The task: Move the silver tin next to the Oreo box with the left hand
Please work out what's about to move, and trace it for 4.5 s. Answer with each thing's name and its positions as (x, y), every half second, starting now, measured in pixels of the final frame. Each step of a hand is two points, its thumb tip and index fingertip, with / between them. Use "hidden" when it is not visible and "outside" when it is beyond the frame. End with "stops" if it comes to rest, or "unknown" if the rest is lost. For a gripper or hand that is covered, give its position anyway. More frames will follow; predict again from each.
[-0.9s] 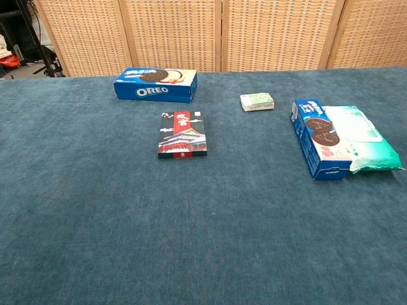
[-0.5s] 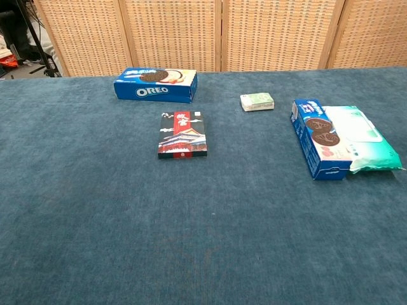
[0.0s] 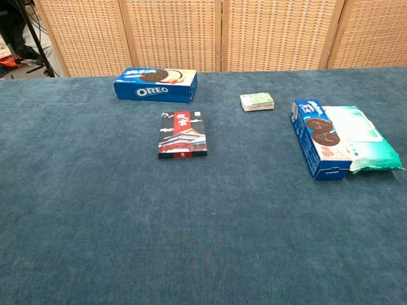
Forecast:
small round silver tin with clear lid: hidden hidden hidden (23, 102) (135, 56) (179, 87) (177, 93) (179, 93) (181, 100) (181, 100)
left robot hand: outside outside outside outside (130, 69)/(143, 44) (173, 100)/(186, 72) (173, 106)/(182, 80) (170, 94)/(185, 64) (168, 68)/(178, 18) (104, 44)/(99, 0)

